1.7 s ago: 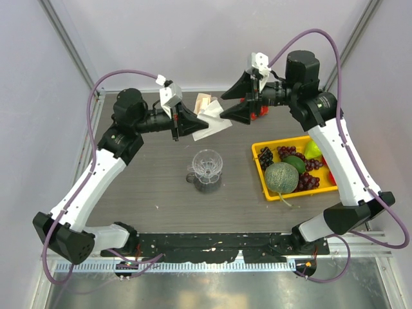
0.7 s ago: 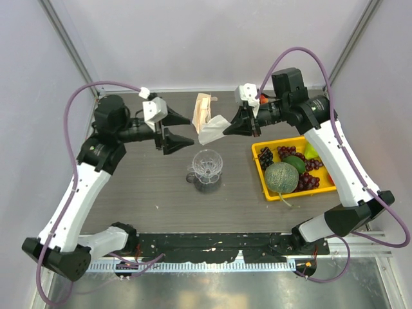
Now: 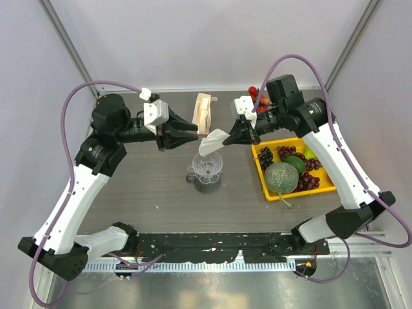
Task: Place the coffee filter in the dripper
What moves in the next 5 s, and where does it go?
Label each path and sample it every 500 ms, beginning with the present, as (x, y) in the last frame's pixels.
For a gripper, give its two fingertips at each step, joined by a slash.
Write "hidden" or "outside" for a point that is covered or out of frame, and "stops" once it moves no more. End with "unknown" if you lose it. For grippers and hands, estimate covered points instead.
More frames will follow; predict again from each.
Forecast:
white paper coffee filter: (213, 142) (213, 142) (212, 142) (212, 142) (211, 143) (208, 142) (207, 134) (207, 131) (207, 133) (211, 130) (209, 121)
robot's left gripper: (198, 128)/(199, 136) (201, 130)/(202, 141) (203, 130)/(204, 139) (202, 129)/(203, 138) (203, 129)/(203, 138) (207, 130)/(208, 139) (214, 134)/(214, 135) (208, 129)/(208, 129) (210, 133)/(211, 133) (214, 130)/(214, 130) (204, 113)/(209, 121)
robot's right gripper: (223, 143)/(223, 142) (223, 144)/(223, 143) (223, 145)/(223, 144) (223, 145)/(223, 145) (222, 147)/(222, 146) (219, 145)/(219, 145) (217, 144)/(217, 141) (225, 143)/(223, 133) (221, 132)/(220, 123) (214, 123)/(214, 122) (211, 116)/(211, 116)

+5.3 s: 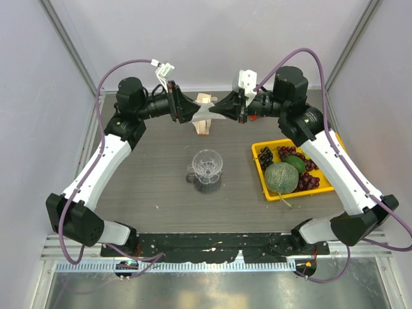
white paper coffee filter: (206, 112) (203, 108) (201, 108) (199, 108) (197, 108) (197, 109) (196, 109) (195, 109) (196, 108) (195, 110) (197, 113)
robot's left gripper: (204, 107)/(208, 111) (202, 106)/(204, 107) (204, 107)/(205, 107) (205, 111)/(205, 111) (202, 109)/(202, 109) (203, 110)/(203, 110) (203, 110)/(203, 111) (206, 110)/(206, 110) (207, 109)/(207, 109) (206, 115)/(206, 115) (205, 116)/(205, 117)
robot's right gripper: (209, 109)/(209, 108) (209, 105)/(209, 105) (207, 103)/(207, 103) (209, 113)/(209, 112) (221, 117)/(221, 105) (216, 114)/(216, 111) (214, 112)/(214, 111) (211, 110)/(211, 110) (212, 111)/(212, 110) (213, 115)/(213, 115) (213, 117)/(213, 117)

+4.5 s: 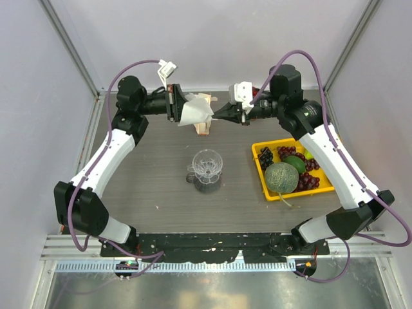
white paper coffee filter: (195, 111) (197, 113) (199, 115) (199, 109) (198, 102) (197, 95) (192, 86) (194, 86) (194, 89) (198, 87) (199, 86)
robot's left gripper: (205, 115)/(205, 115) (205, 116)/(205, 117) (200, 117)/(201, 119) (197, 113)/(198, 113) (197, 109)/(197, 109) (187, 89)/(187, 89) (182, 78)/(182, 79) (183, 80)/(183, 80) (186, 83)/(187, 83) stops
robot's right gripper: (213, 115)/(213, 115) (213, 117)/(213, 117) (217, 115)/(217, 114) (217, 110)/(217, 110) (212, 108)/(212, 108) (223, 103)/(234, 79) (215, 79)/(232, 60) (200, 85)/(218, 63) (202, 85)/(217, 70) (207, 80)/(215, 74) (209, 79)/(209, 79)

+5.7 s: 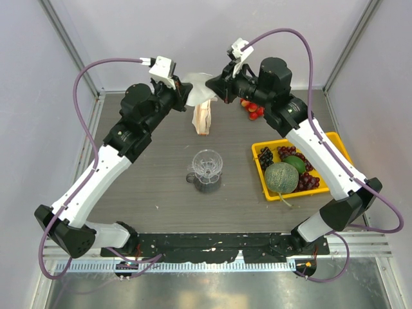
white paper coffee filter: (200, 89) (198, 87) (199, 89) (199, 87) (199, 84) (201, 83) (202, 83) (204, 83) (207, 82) (215, 83) (218, 94)
robot's left gripper: (191, 84)/(191, 84) (193, 85)/(193, 85) (193, 83)/(194, 83) (193, 81)/(194, 81) (192, 80)/(192, 80) (195, 81)/(195, 82) (196, 81)/(196, 81) (198, 81)/(198, 81) (199, 82)/(200, 82) (183, 87)/(203, 100) (182, 98)/(192, 124)
robot's right gripper: (206, 83)/(207, 83) (202, 86)/(208, 81) (202, 87)/(215, 78) (202, 82)/(216, 77) (206, 77)/(222, 73) (203, 75)/(218, 73) (205, 75)/(217, 73) (205, 77)/(209, 77) (204, 79)/(204, 79) (212, 78)/(212, 77) (212, 98)/(212, 98)

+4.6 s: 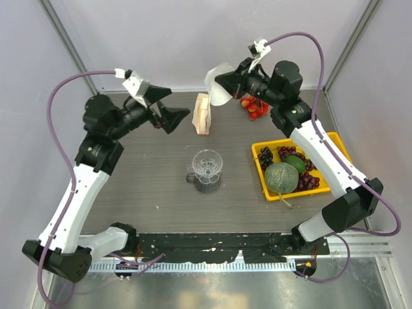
white paper coffee filter: (220, 84) (218, 98) (216, 113) (216, 117) (215, 120) (215, 126) (213, 121) (213, 116) (216, 116) (218, 119) (217, 126)
robot's left gripper: (172, 91)/(190, 109) (190, 104)/(198, 129) (205, 112)/(208, 127) (206, 126)/(206, 126) (209, 129)/(209, 129) (210, 124)/(210, 127) (199, 116)/(203, 138) (205, 123)/(206, 128) (207, 129)/(207, 129) (210, 133)/(210, 133) (210, 138)/(210, 138)
robot's right gripper: (216, 78)/(217, 78) (211, 104)/(211, 103) (208, 114)/(208, 114) (211, 118)/(211, 115) (215, 115)/(215, 113) (215, 120)/(214, 120) (217, 109)/(217, 109) (216, 112)/(216, 112) (223, 118)/(224, 95) (223, 121)/(221, 92) (219, 125)/(216, 99)

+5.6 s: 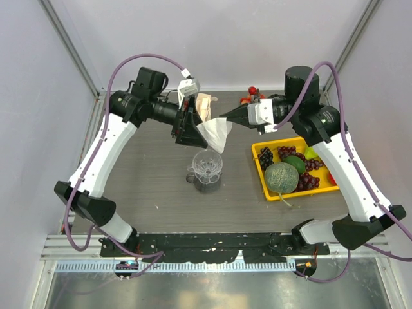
white paper coffee filter: (215, 133) (214, 133) (215, 132) (215, 130) (213, 121) (212, 107) (212, 102) (218, 103) (222, 97) (217, 89) (214, 95)
robot's left gripper: (208, 134)/(208, 144) (191, 114)/(195, 143) (204, 117)/(206, 145) (205, 126)/(206, 138) (190, 106)/(201, 130) (186, 96)/(198, 123) (197, 94)/(203, 109) (193, 91)/(203, 117) (171, 99)/(186, 110) (185, 83)/(202, 90) (186, 81)/(206, 81)
robot's right gripper: (219, 117)/(219, 117) (220, 115)/(220, 115) (219, 116)/(219, 115) (219, 116)/(219, 116) (218, 102)/(218, 102) (218, 96)/(218, 96) (217, 98)/(217, 98) (218, 94)/(218, 94) (232, 97)/(232, 97) (226, 87)/(227, 87) (225, 88)/(226, 88)

